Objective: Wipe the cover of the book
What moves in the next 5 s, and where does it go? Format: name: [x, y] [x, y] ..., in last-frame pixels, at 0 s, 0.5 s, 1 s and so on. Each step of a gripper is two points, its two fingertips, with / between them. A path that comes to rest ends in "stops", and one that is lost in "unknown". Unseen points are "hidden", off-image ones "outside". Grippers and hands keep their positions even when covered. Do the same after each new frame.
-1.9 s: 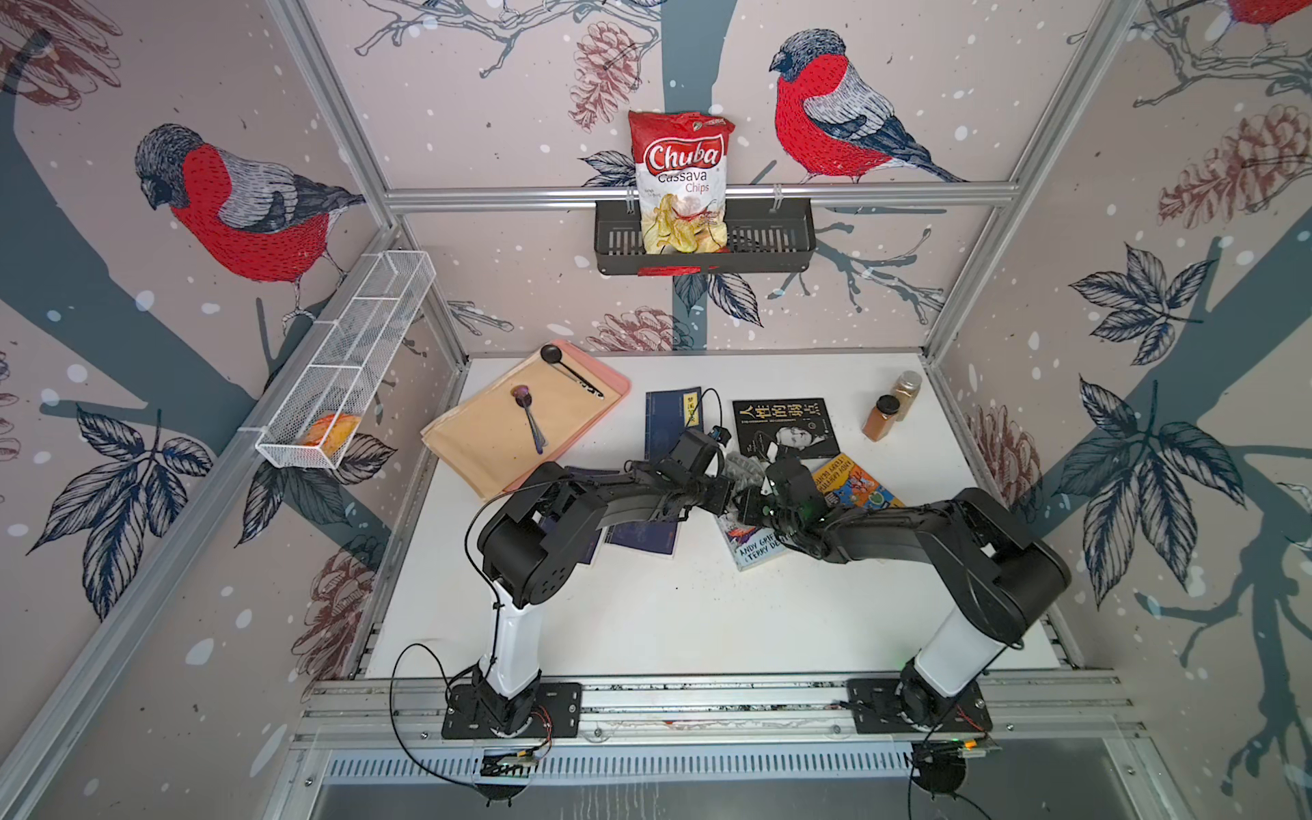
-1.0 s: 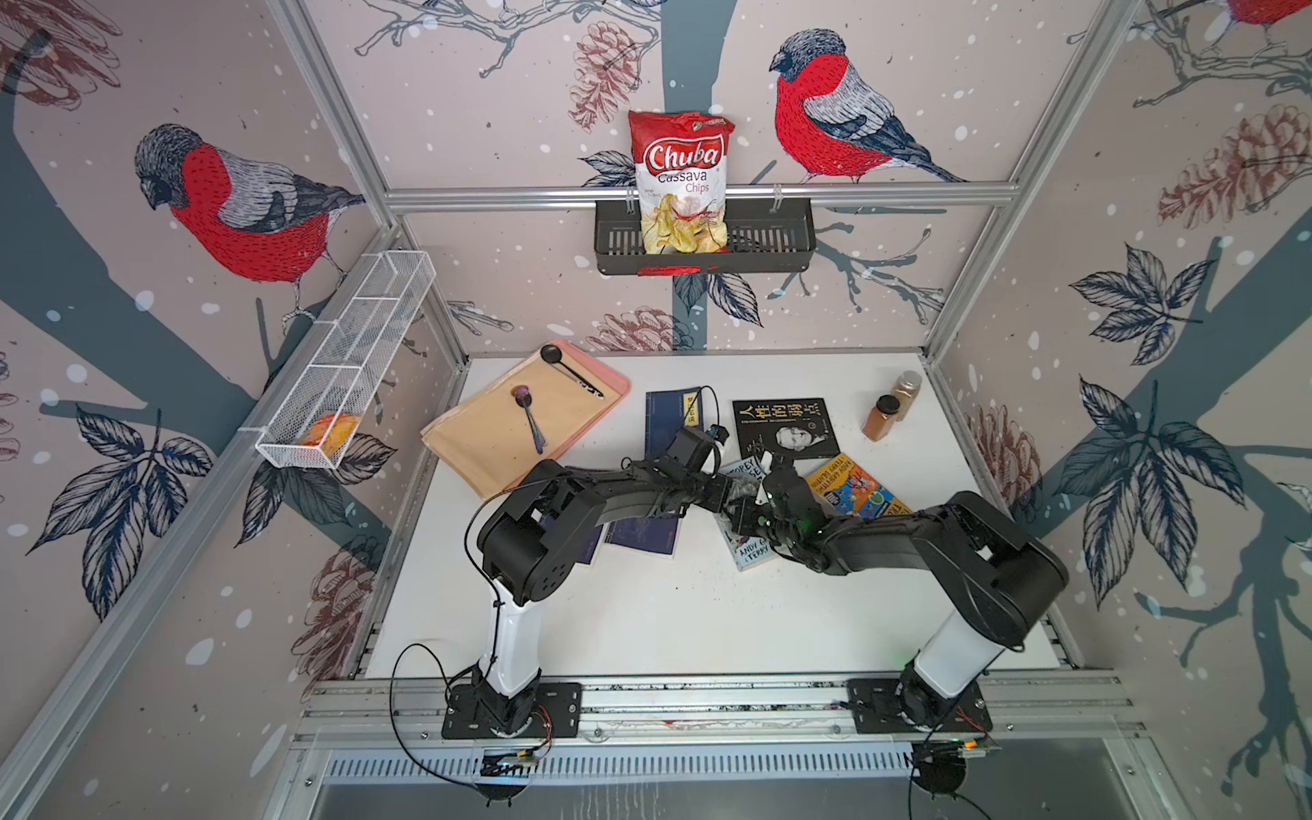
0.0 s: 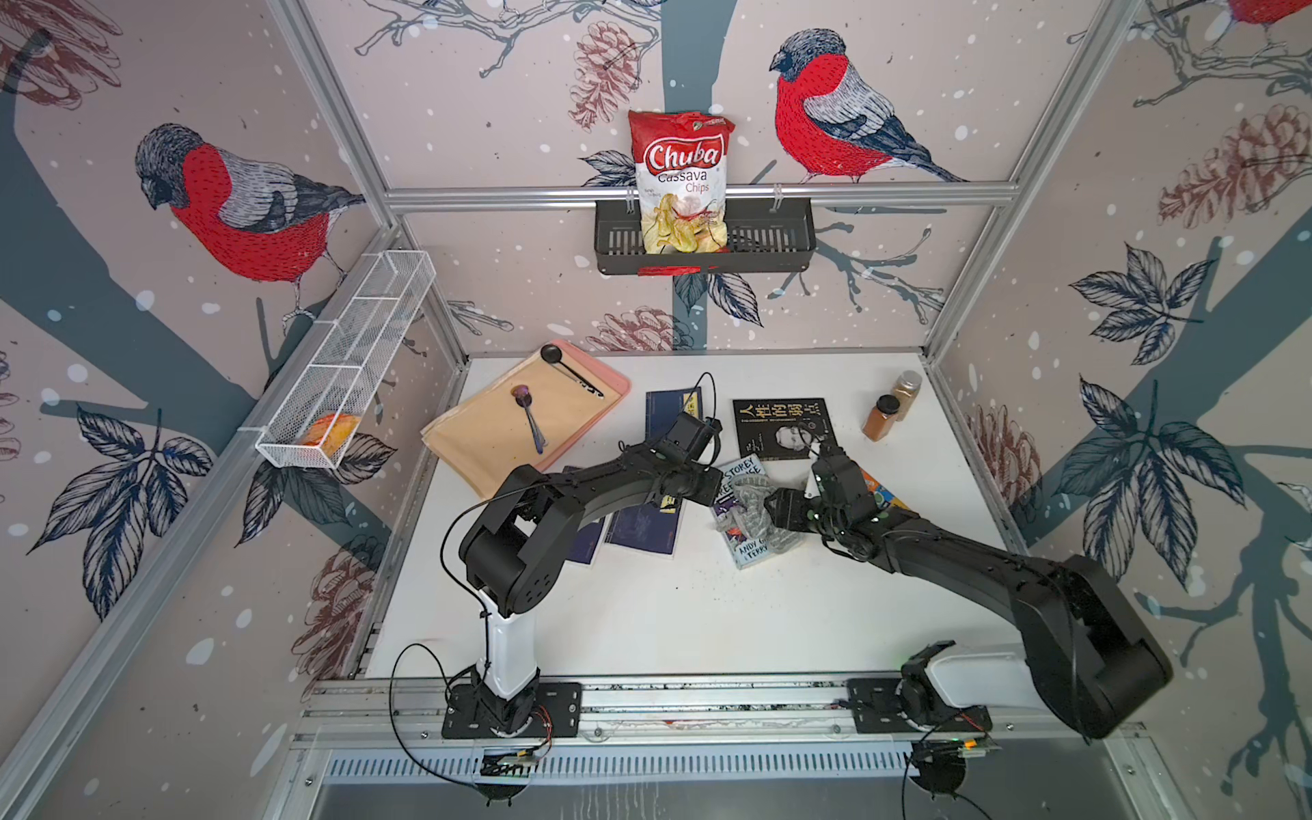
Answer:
grey striped cloth: [754, 515] [748, 521] [745, 533] [740, 541] [730, 528] [720, 515] [712, 505] [715, 511] [715, 505] [706, 500] [702, 496]
light blue paperback book: [748, 512] [746, 512] [742, 515] [737, 516] [731, 515] stops
robot's left gripper: [709, 484]/[717, 487] [704, 492]/[713, 495] [704, 494]/[716, 499] [692, 494]/[709, 501] [688, 498]/[705, 505] [685, 489]/[706, 497] [686, 501]/[708, 510] [688, 482]/[723, 496] [703, 494]/[735, 509] [708, 480]/[710, 480] [710, 504]/[712, 505]
robot's right gripper: [766, 502]/[793, 505] [759, 515]/[783, 517] [755, 515]/[783, 516] [749, 542]/[773, 541] [737, 510]/[743, 509] [725, 497]/[730, 497] [706, 492]/[727, 492] [739, 482]/[743, 483] stops

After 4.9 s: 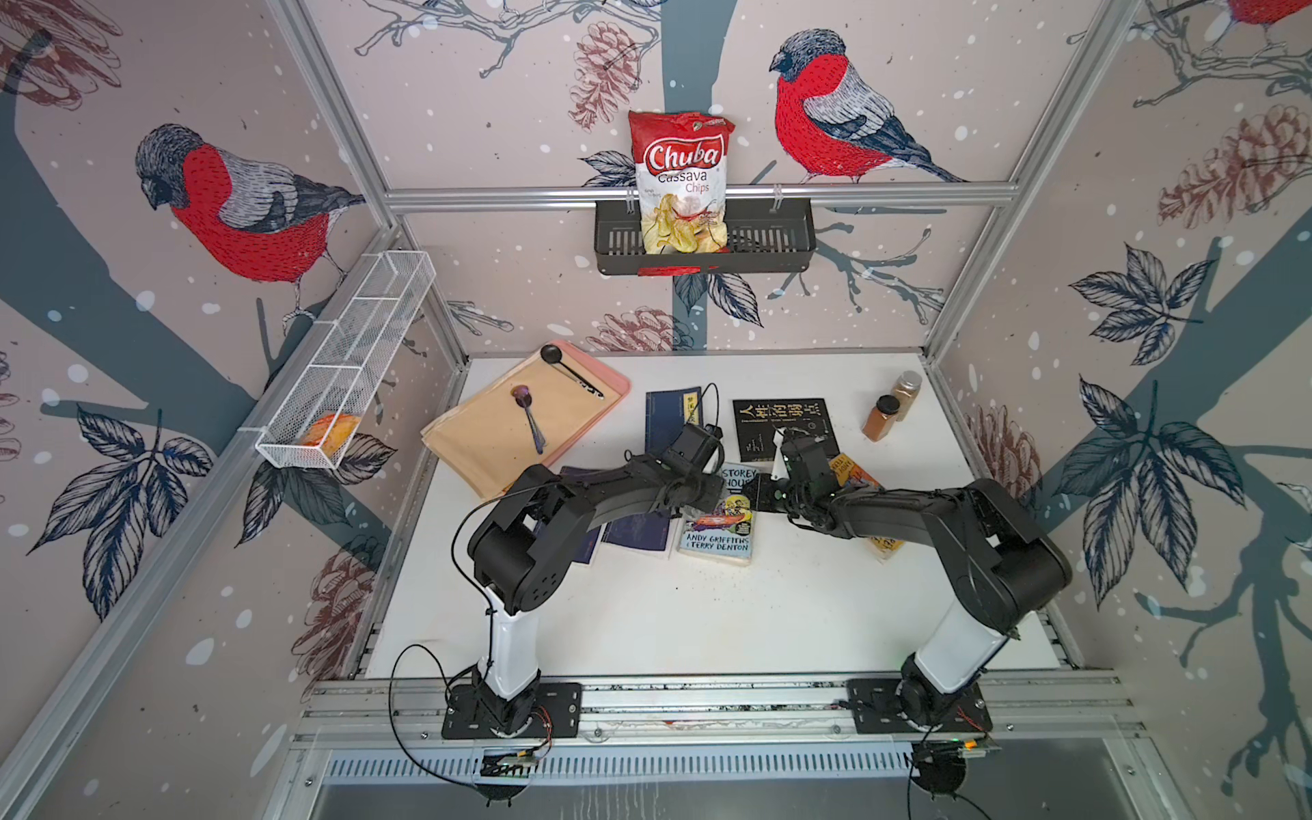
grey striped cloth: [701, 498] [705, 489] [703, 498] [711, 498] [713, 524] [717, 498] [726, 488] [740, 498] [727, 487] stops
robot's left gripper: [709, 489]/[710, 490] [712, 510]/[714, 510] [710, 492]/[712, 492] [725, 486]/[727, 486] [726, 533]/[728, 534] [731, 474]/[733, 475] [720, 473]/[722, 473] [733, 490]/[756, 497] [693, 459]/[721, 463] [717, 481]/[743, 485] [725, 474]/[751, 478]
robot's right gripper: [744, 489]/[747, 490] [743, 488]/[746, 488] [742, 487]/[745, 487] [741, 486]/[744, 486] [742, 487]/[745, 487] [746, 486]/[748, 487] [747, 486]/[765, 489] [762, 486]/[785, 488] [730, 490]/[760, 482] [741, 488]/[773, 481] [731, 503]/[755, 495]

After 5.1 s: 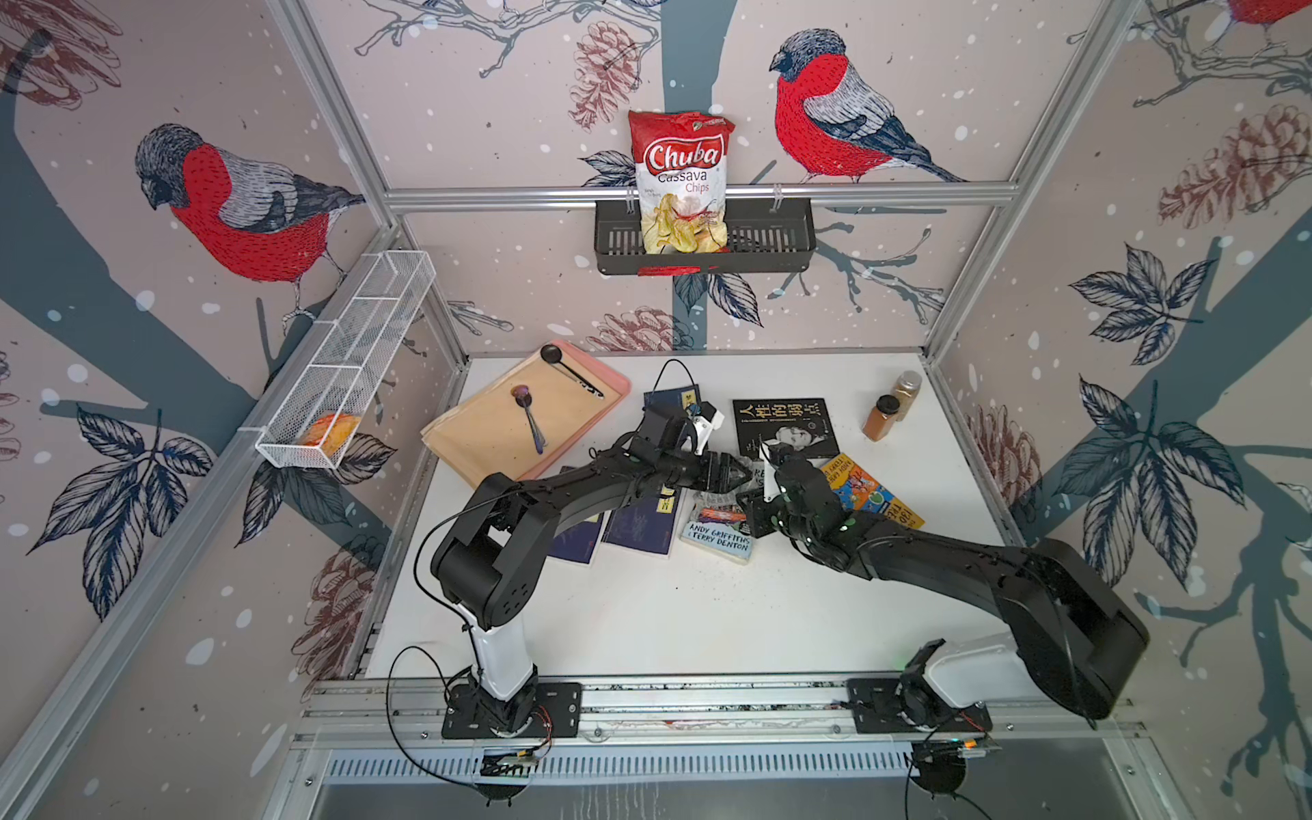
grey striped cloth: [734, 484] [736, 482] [755, 485] [751, 486] [734, 500] [732, 503] [732, 504] [723, 507] [720, 503] [758, 494] [835, 480]
robot's left gripper: [724, 471]/[750, 475] [695, 456]/[722, 457] [660, 451]/[692, 452] [646, 451]/[680, 454] [633, 460]/[667, 462] [633, 460]/[667, 461] [642, 470]/[673, 472] [641, 469]/[673, 471] [639, 467]/[671, 469] [639, 467]/[671, 469] [663, 467]/[695, 471]
robot's right gripper: [738, 497]/[745, 495] [768, 503]/[769, 503] [794, 483]/[795, 483] [779, 467]/[780, 467] [726, 511]/[730, 509] [722, 496]/[752, 487] [728, 493]/[765, 485] [716, 488]/[756, 479] [707, 508]/[748, 497] [722, 500]/[732, 498] [815, 464]/[818, 465]

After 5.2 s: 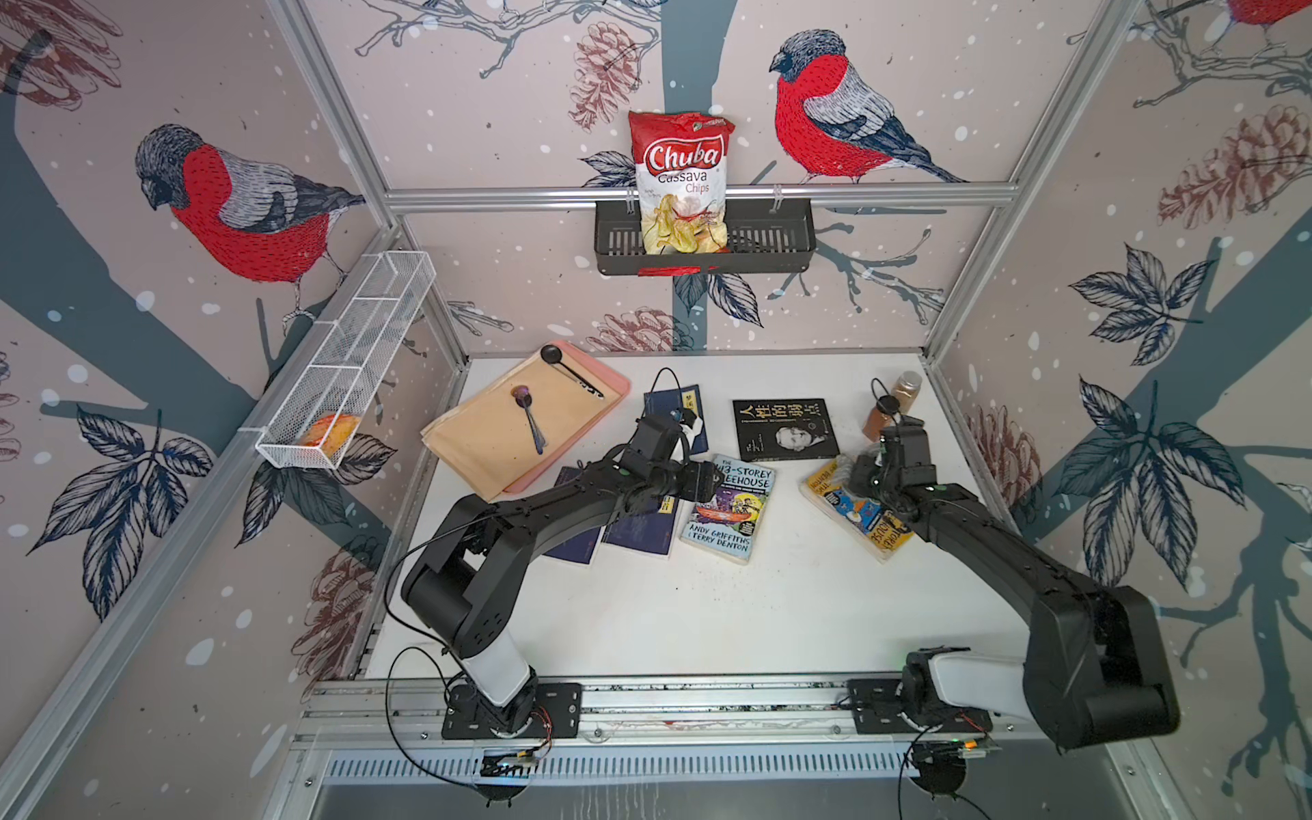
grey striped cloth: [861, 476] [897, 495] [873, 506] [851, 514] [851, 519] [835, 513] [827, 495] [809, 513] [804, 532] [813, 521] [822, 494]
yellow paperback book: [861, 504] [859, 504] [836, 506] [824, 508] [810, 511] [798, 514] [802, 517] [799, 520] [796, 524] [802, 521] [814, 515]
robot's left gripper: [691, 470]/[722, 477] [728, 481]/[758, 490] [721, 477]/[752, 488] [736, 458]/[767, 469] [752, 469]/[781, 479] [759, 483]/[779, 490] [764, 507]/[776, 512] [778, 460]/[785, 463] [776, 483]/[777, 483] stops
robot's right gripper: [863, 469]/[866, 470] [903, 496]/[905, 498] [859, 505]/[864, 507] [848, 512]/[853, 515] [843, 518]/[848, 521] [843, 492]/[848, 495] [823, 492]/[827, 494] [813, 508]/[818, 510] [805, 534]/[811, 536] [810, 544]/[816, 547] [821, 493]/[825, 495]

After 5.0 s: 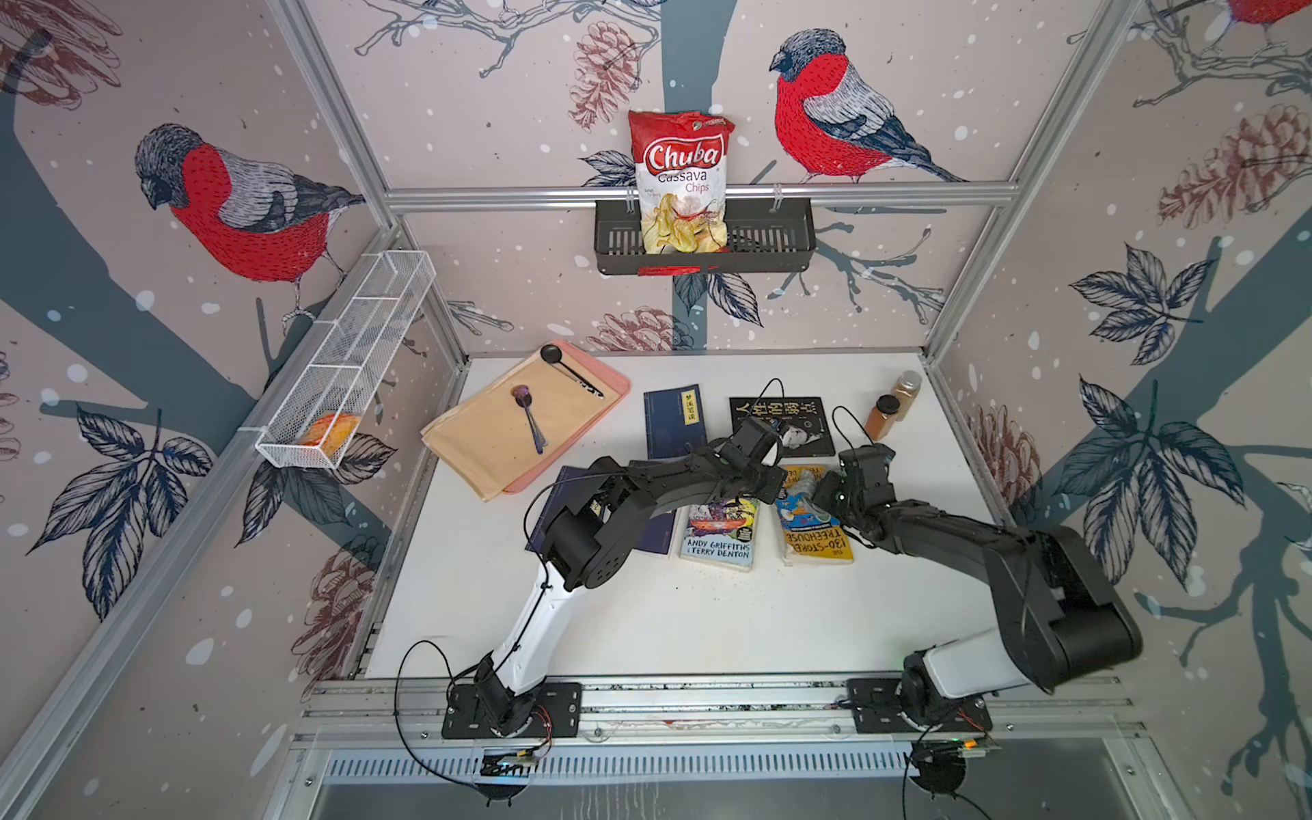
grey striped cloth: [822, 494] [797, 543] [802, 524] [806, 504] [804, 506] [807, 509] [815, 503] [825, 477] [831, 482] [832, 485] [808, 480]
yellow paperback book: [814, 515] [806, 517] [809, 512] [812, 508] [812, 506] [812, 506] [816, 502] [823, 493] [818, 487] [812, 479] [810, 478]
black book with gold characters: [781, 426] [781, 426] [781, 426] [781, 426] [781, 426] [781, 426] [780, 424] [778, 419] [772, 414] [767, 411] [758, 404]
robot's right gripper: [821, 493]/[825, 495] [804, 547]/[810, 549] [826, 497]/[830, 500] [804, 467]/[809, 469] [807, 521]/[812, 524] [801, 484]/[805, 487] [826, 534]/[832, 538] [819, 471]/[823, 473] [841, 517]/[846, 520] [828, 475]/[832, 478] [810, 482]/[814, 484]

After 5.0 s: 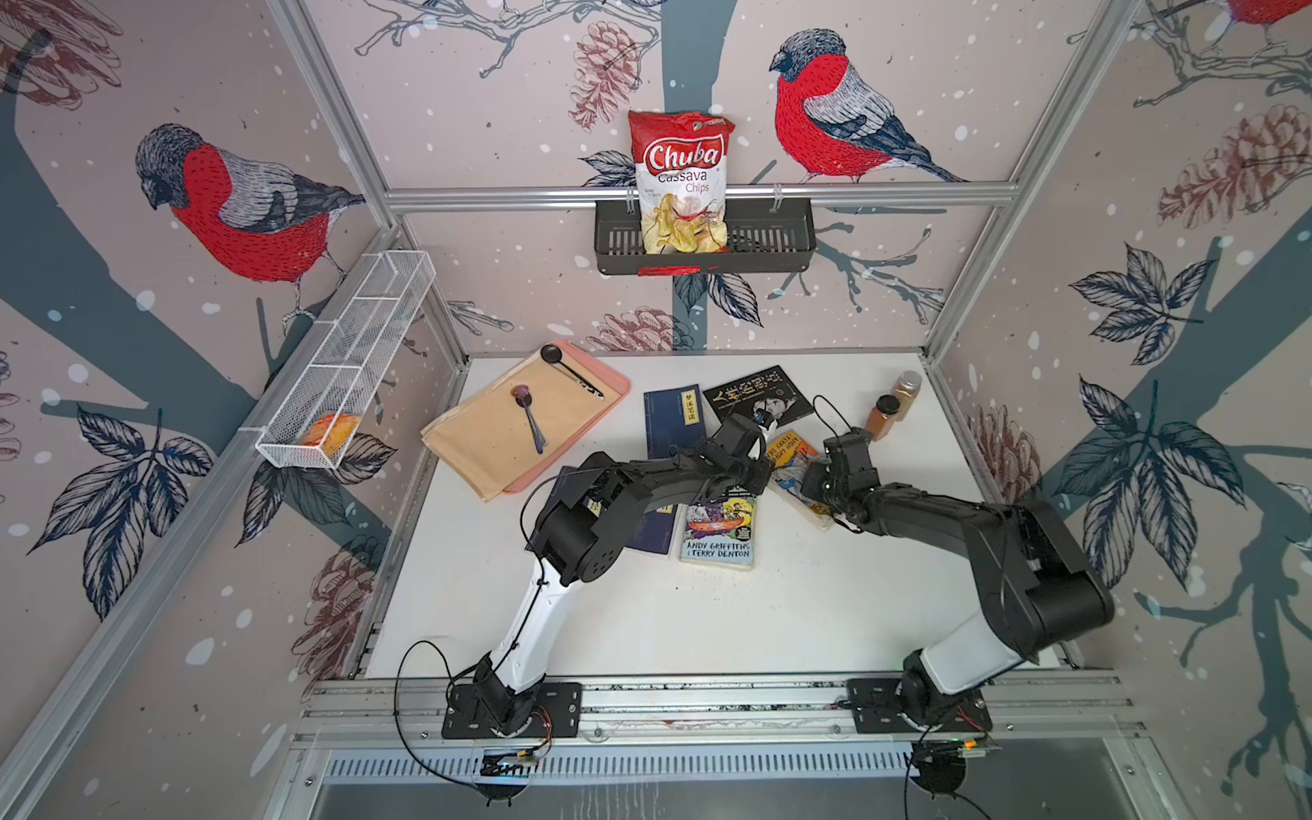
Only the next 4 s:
grey striped cloth: [808, 480] [791, 474] [797, 488] [808, 506] [799, 480] [808, 469] [828, 469] [834, 490] [810, 510]
yellow paperback book: [810, 478] [810, 486] [810, 484] [808, 486] [809, 483] [809, 481] [808, 480] [806, 488] [814, 511]
robot's right gripper: [810, 482]/[814, 484] [788, 471]/[792, 473] [796, 490]/[801, 492] [806, 514]/[811, 516] [782, 473]/[786, 474] [799, 465]/[804, 467] [825, 470]/[830, 473] [827, 489]/[832, 492] [802, 513]/[809, 516]

